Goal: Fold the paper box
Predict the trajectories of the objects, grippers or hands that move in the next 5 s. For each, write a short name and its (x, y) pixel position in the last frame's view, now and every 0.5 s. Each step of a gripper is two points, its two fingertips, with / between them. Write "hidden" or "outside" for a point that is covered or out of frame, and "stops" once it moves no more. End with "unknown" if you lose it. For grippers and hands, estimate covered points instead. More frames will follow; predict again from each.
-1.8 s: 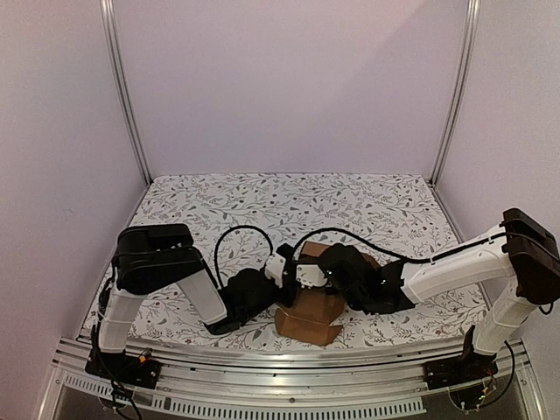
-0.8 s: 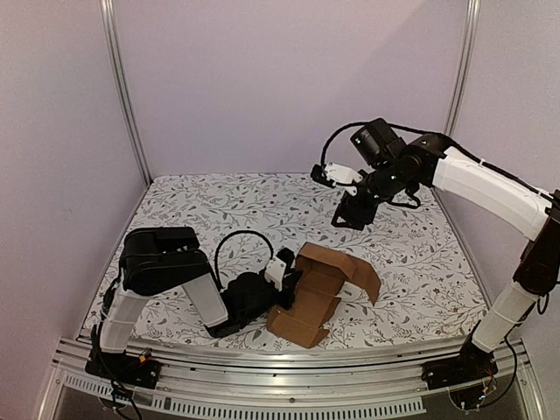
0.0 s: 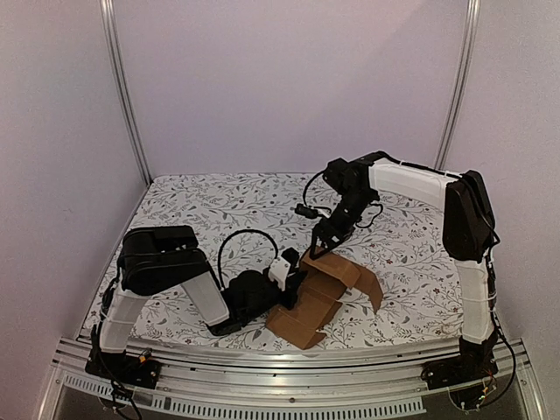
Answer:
brown cardboard box: (319, 293) (317, 292) (311, 288) (302, 284) (292, 289) (289, 289) (289, 287) (292, 284) (293, 284) stops
robot's left gripper: (303, 270)/(307, 272) (311, 260)/(313, 261) (309, 260)/(310, 260) (286, 248)/(287, 248) (273, 257)/(274, 258) (272, 257)/(273, 257) (272, 255)/(273, 255) (274, 250)/(275, 250) (277, 250)/(278, 250) (281, 250)/(282, 250) (280, 253)/(281, 253)
robot's right gripper: (313, 257)/(324, 251) (314, 255)/(324, 254) (313, 252)/(324, 257) (350, 221)/(360, 227) (348, 262)/(355, 258) (336, 267)/(340, 259) (333, 267)/(334, 259) (322, 263)/(328, 254) (323, 262)/(329, 250) (318, 259)/(327, 249) (318, 260)/(330, 244)

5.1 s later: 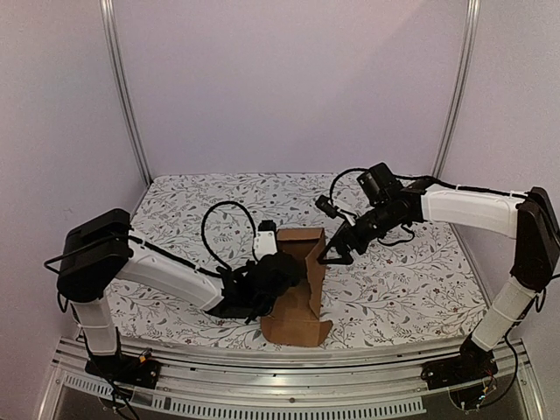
brown cardboard box: (297, 285) (298, 280) (306, 270) (311, 268) (316, 261) (319, 263) (317, 273) (317, 275) (324, 273) (322, 288) (321, 291)
robot's left gripper: (280, 252)/(281, 252) (278, 247)/(279, 247) (280, 242)/(281, 242) (278, 246)/(279, 245) (274, 253)/(293, 247) (267, 258)/(290, 255) (230, 237)/(253, 235) (261, 254)/(280, 254) (212, 257)/(235, 252) (221, 240)/(244, 239) (281, 234)/(304, 239)
robot's right gripper: (319, 262)/(330, 245) (316, 266)/(326, 245) (314, 249)/(336, 232) (317, 240)/(327, 232) (318, 228)/(324, 223) (318, 227)/(319, 226) (302, 253)/(302, 252) (300, 255)/(301, 254) (307, 251)/(308, 248) (323, 274)/(327, 263) (372, 264)/(380, 255)

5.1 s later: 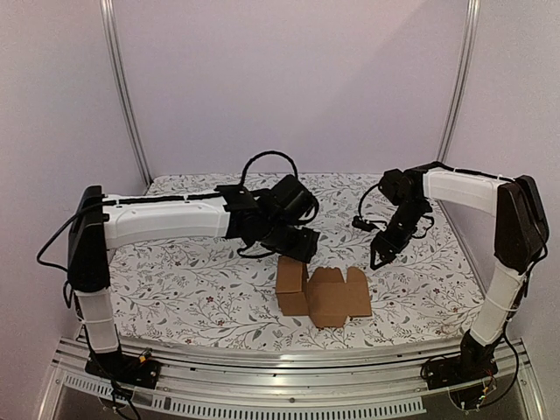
brown cardboard box: (321, 291) (313, 292) (297, 290) (298, 290) (300, 290) (301, 291) (298, 291) (298, 291) (298, 291) (300, 290) (308, 279)
robot's left gripper: (292, 245)/(315, 252) (286, 258)/(305, 268) (263, 245)/(281, 254) (259, 258)/(271, 263) (275, 254)/(279, 256) (274, 257)/(279, 259) (269, 221)/(285, 228) (272, 246)/(286, 255) (307, 246)/(315, 256) (305, 265)/(305, 265) (306, 257)/(306, 257)
robot's right gripper: (373, 268)/(382, 259) (367, 272)/(377, 264) (366, 272)/(375, 265) (364, 274)/(374, 268) (364, 276)/(373, 271) (363, 278)/(372, 272) (357, 283)/(367, 279) (350, 287)/(360, 284) (360, 276)/(370, 274) (365, 275)/(375, 273) (364, 266)/(374, 264)

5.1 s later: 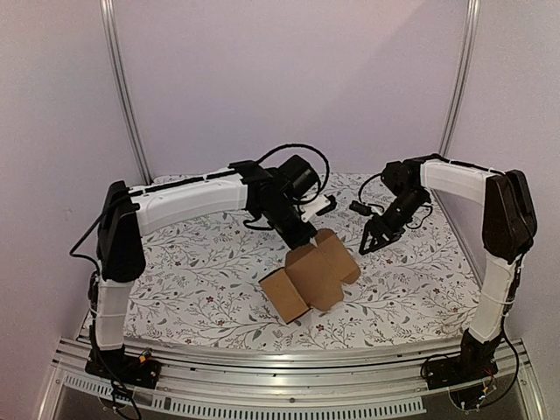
brown cardboard box: (310, 276) (312, 262) (308, 251) (310, 240) (306, 246) (301, 251) (301, 252) (305, 249) (310, 250) (314, 251) (318, 254)
robot's left gripper: (306, 243)/(306, 243) (297, 231)/(297, 231) (283, 223)/(283, 223) (283, 217)/(283, 217) (284, 226)/(284, 226) (287, 234)/(287, 234) (282, 243)/(282, 243) (293, 231)/(293, 231) (292, 234)/(292, 234) (296, 230)/(296, 230) (299, 234)/(299, 234)
robot's right gripper: (362, 253)/(372, 250) (361, 236)/(370, 233) (370, 232)/(381, 230) (342, 241)/(352, 237) (335, 250)/(344, 247) (336, 254)/(342, 250) (327, 266)/(330, 258) (332, 268)/(332, 258) (352, 271)/(349, 256) (346, 260)/(345, 242) (372, 263)/(367, 242)

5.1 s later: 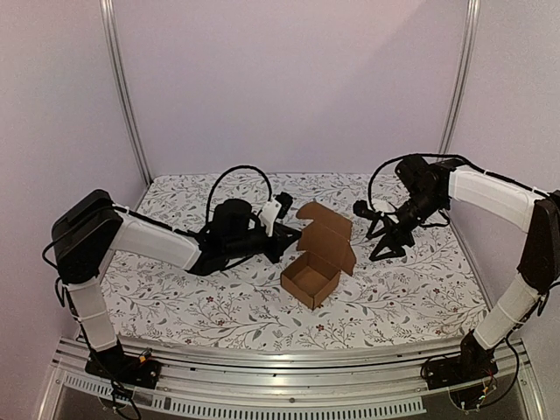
brown cardboard box: (318, 255) (317, 256) (315, 257) (313, 258) (310, 259) (308, 258) (298, 255) (301, 246) (302, 238) (300, 233) (299, 232)
robot's left gripper: (299, 234)/(299, 234) (302, 236)/(302, 236) (304, 235)/(304, 235) (304, 235)/(304, 235) (301, 238)/(301, 238) (300, 236)/(300, 236) (296, 234)/(296, 234) (287, 226)/(287, 226) (274, 221)/(274, 221) stops
robot's right gripper: (371, 259)/(368, 238) (352, 259)/(349, 238) (344, 265)/(343, 247) (334, 270)/(337, 249) (333, 268)/(341, 248) (335, 270)/(340, 247) (319, 258)/(334, 239) (327, 257)/(342, 239) (345, 245)/(354, 237) (334, 223)/(345, 216) (326, 225)/(327, 224)

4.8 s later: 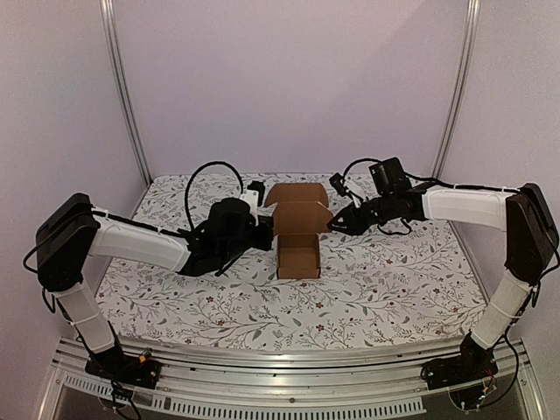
brown cardboard box: (299, 231) (299, 233) (300, 233) (300, 232) (301, 235) (298, 235) (300, 236) (312, 238) (330, 236) (325, 244) (321, 245)
robot's left gripper: (272, 220)/(272, 220) (272, 224)/(272, 224) (272, 223)/(272, 223) (273, 221)/(273, 221) (278, 223)/(278, 223) (277, 222)/(277, 222) (278, 222)/(278, 222) (288, 224)/(288, 224) (308, 211)/(308, 211) (310, 217)/(310, 217) (310, 217)/(310, 217)
robot's right gripper: (329, 226)/(333, 223) (323, 227)/(325, 226) (334, 218)/(346, 211) (324, 223)/(327, 221) (325, 224)/(328, 223) (319, 223)/(328, 224) (311, 226)/(321, 229) (362, 248)/(365, 239) (359, 249)/(358, 235) (358, 252)/(354, 238) (348, 247)/(349, 230)

